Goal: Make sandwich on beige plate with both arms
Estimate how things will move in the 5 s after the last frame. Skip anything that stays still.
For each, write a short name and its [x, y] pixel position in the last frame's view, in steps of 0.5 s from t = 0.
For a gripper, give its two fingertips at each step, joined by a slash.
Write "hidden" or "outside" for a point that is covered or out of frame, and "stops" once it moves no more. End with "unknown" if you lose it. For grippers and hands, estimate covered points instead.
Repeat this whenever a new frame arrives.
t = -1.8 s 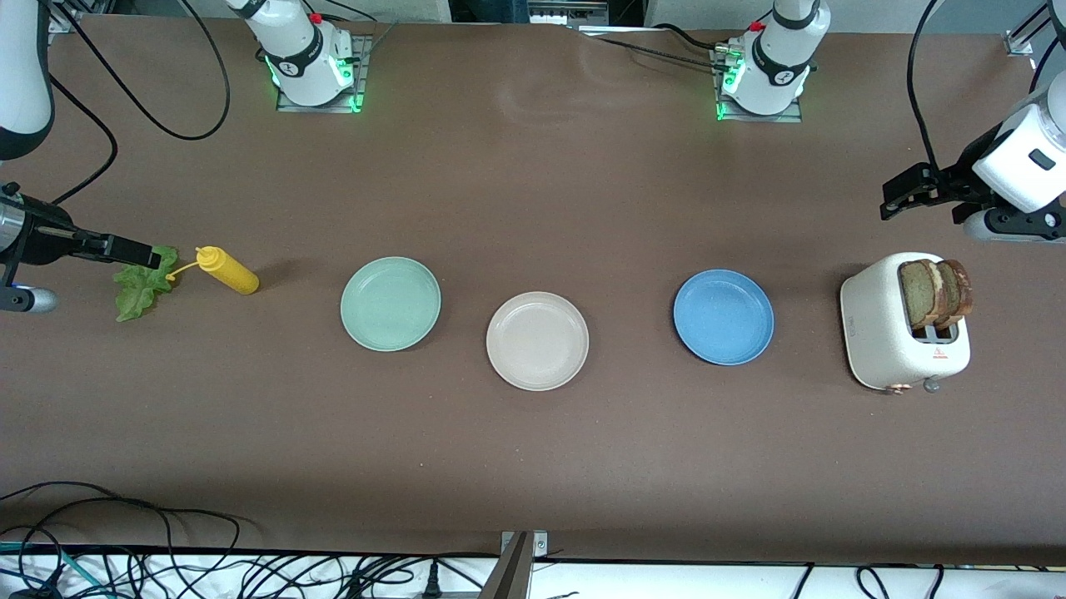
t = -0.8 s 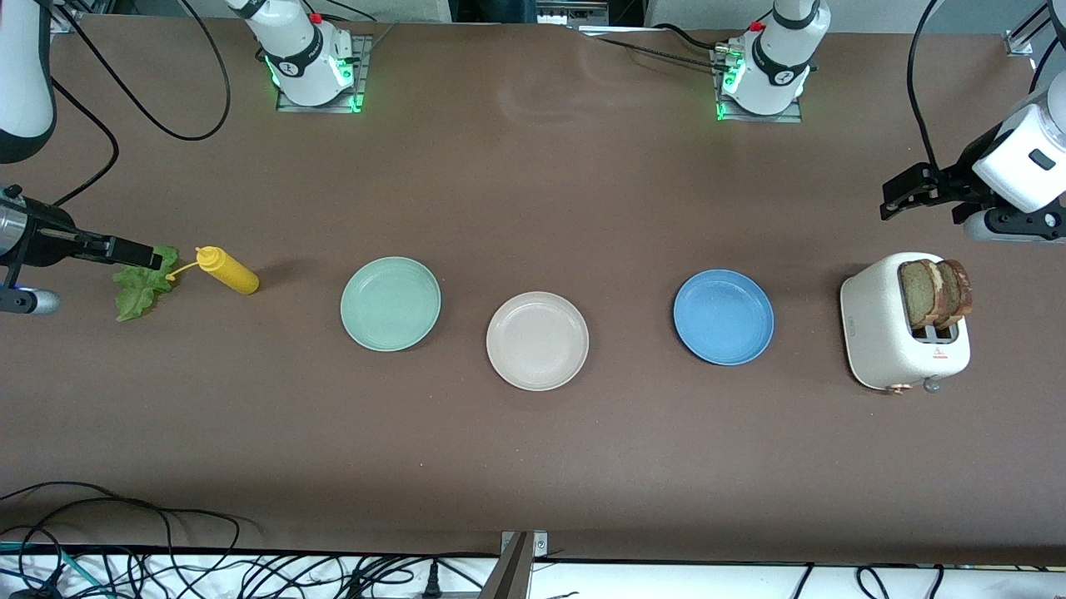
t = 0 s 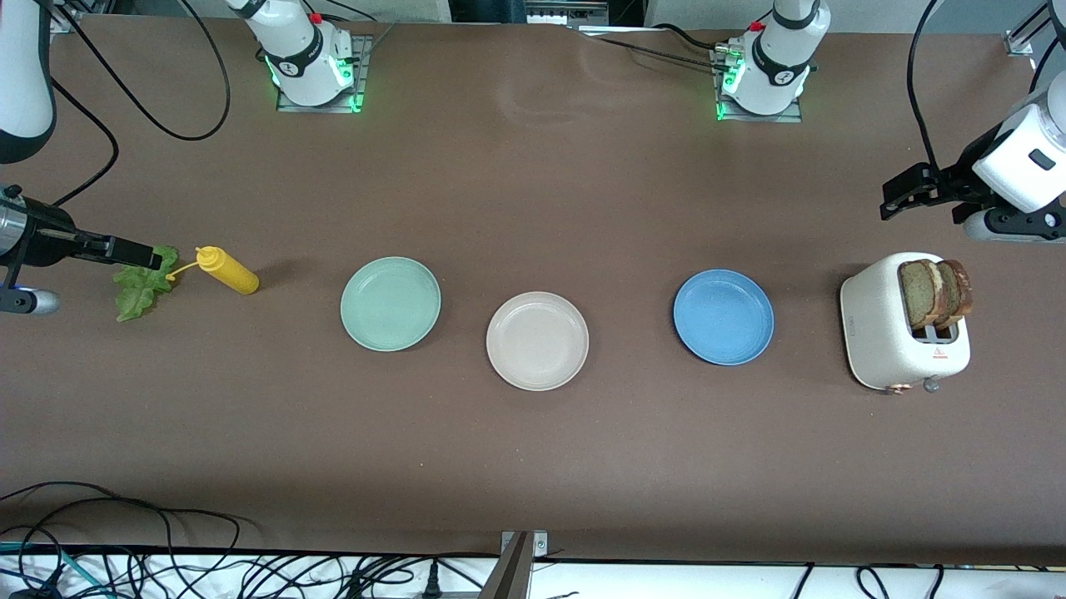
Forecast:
bread slice: [918, 295] [918, 295] [918, 295] [918, 295] [918, 295] [918, 294] [923, 294] [928, 293] [928, 285] [880, 282] [791, 281]
robot's left gripper: [885, 213]/[952, 216] [885, 218]/[950, 221] [918, 245]/[981, 248] [934, 287]/[993, 289] [901, 296]/[955, 299] [891, 287]/[941, 289] [911, 287]/[927, 288] [936, 284]/[943, 284] [951, 267]/[957, 268] [901, 257]/[907, 258] [785, 250]/[791, 251]

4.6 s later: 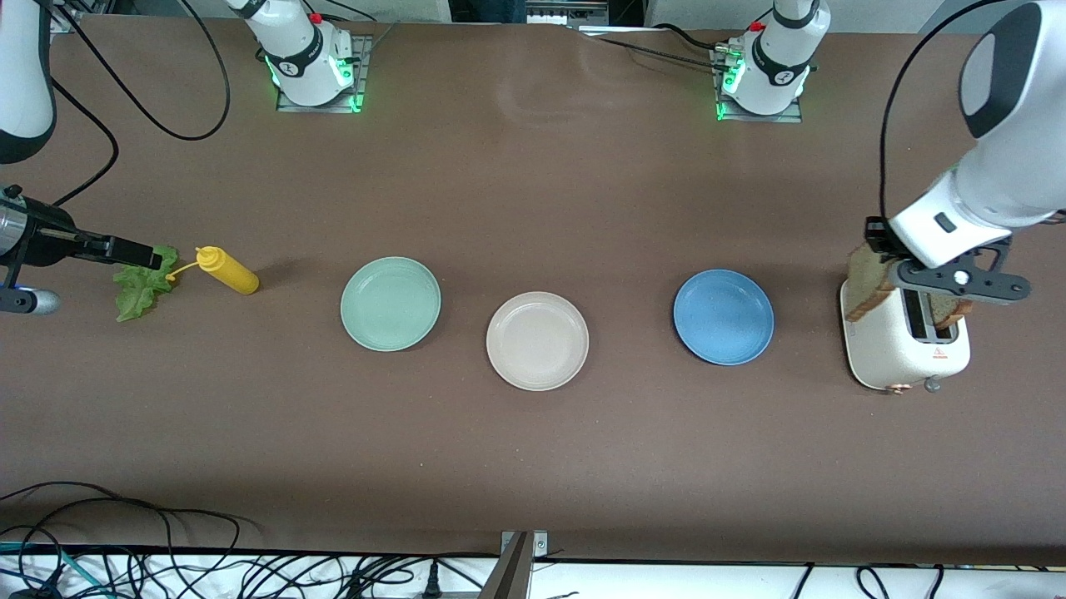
bread slice: [868, 281] [769, 281] [671, 281] [597, 289] [555, 306] [535, 320] [539, 330] [543, 339] stops
green lettuce leaf: [145, 281] [145, 281] [145, 281] [145, 281] [145, 281] [145, 281] [145, 281] [144, 282] [142, 284] [139, 287] [126, 294]
robot's left gripper: [880, 256]/[887, 257] [764, 249]/[769, 250] [678, 249]/[683, 251] [591, 292]/[595, 293] [552, 305]/[555, 307] [548, 312]/[551, 315] [550, 314]/[567, 327] [566, 314]/[591, 335] [600, 306]/[634, 329] [666, 303]/[708, 328] [743, 284]/[795, 309]
robot's right gripper: [99, 255]/[155, 263] [100, 257]/[156, 265] [106, 266]/[159, 273] [75, 282]/[128, 287] [83, 283]/[131, 286] [110, 274]/[154, 275] [124, 272]/[166, 272] [131, 270]/[170, 270] [148, 271]/[155, 271] [149, 275]/[150, 275] [120, 283]/[121, 283]

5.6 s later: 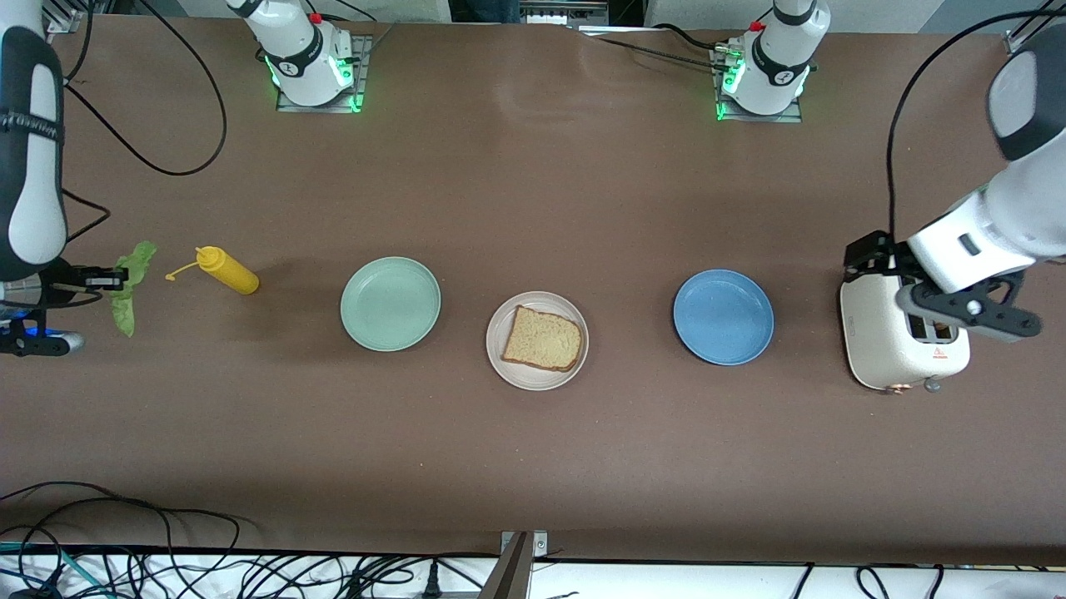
green lettuce leaf: [130, 285] [229, 296] [328, 307] [402, 315] [462, 322] [503, 320] [506, 320] [508, 331] stops
robot's left gripper: [848, 275]/[913, 295] [878, 222]/[946, 233] [896, 202]/[963, 206] stops
robot's right gripper: [121, 273]/[123, 273] [189, 268]/[191, 269] [319, 283]/[321, 284] [443, 315]/[445, 316] [504, 321]/[505, 322] [510, 302]/[511, 303] [512, 306]/[514, 307] [514, 320]/[515, 321] [511, 316]/[512, 317] [510, 311]/[511, 312] [515, 329]/[516, 331]

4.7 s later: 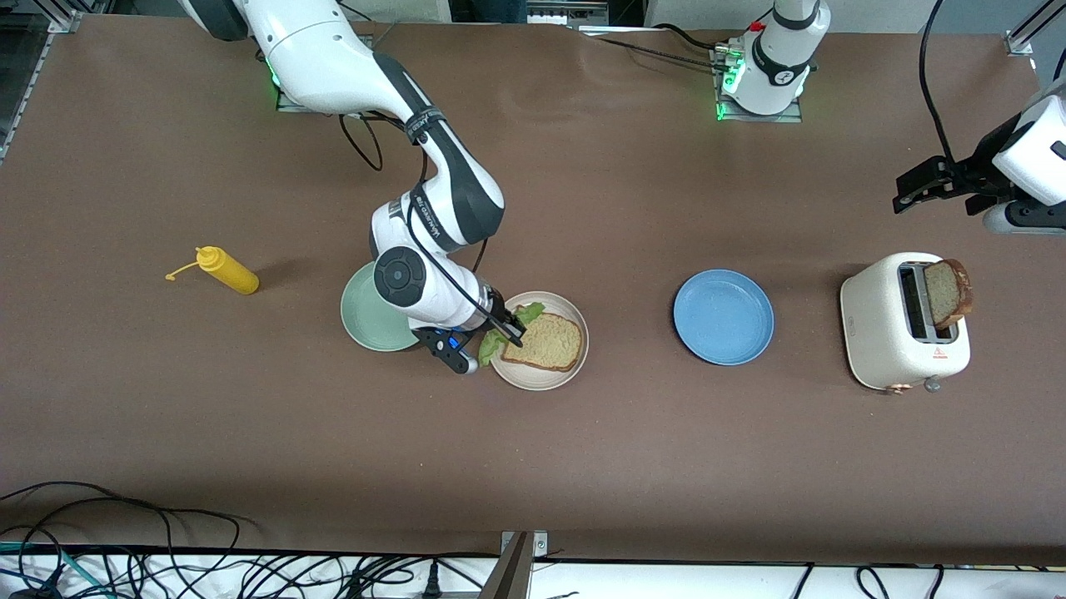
green lettuce leaf: [508, 331] [510, 341] [512, 351] [515, 358] [520, 361] stops
robot's right gripper: [512, 319]/[513, 320] [516, 335]/[518, 336] [514, 338]/[520, 342] [502, 333]/[530, 352] [505, 338]/[537, 359] [477, 341]/[511, 360] [337, 333]/[378, 340] [205, 306]/[250, 299] [116, 276]/[156, 253] [110, 259]/[138, 224] [153, 262]/[171, 218]

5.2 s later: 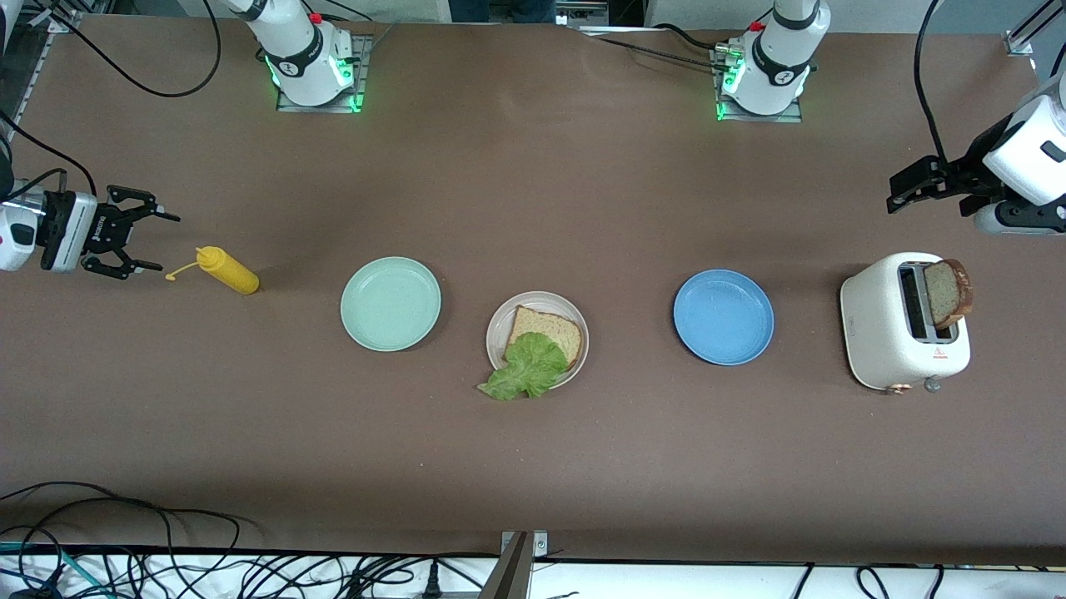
yellow mustard bottle: [227, 270] [227, 270] [227, 270] [227, 270] [229, 276] [235, 288] [269, 322] [309, 351] [364, 361] [423, 356] [437, 349]
robot's right gripper: [161, 264]/[177, 219] [168, 266]/[182, 223] [195, 278]/[208, 236] [218, 288]/[230, 246] [235, 287]/[244, 258] [245, 294]/[249, 279] [279, 327]/[282, 316] [311, 351]/[315, 339] [354, 358]/[359, 347] [402, 360]/[406, 349] [415, 359]/[416, 349]

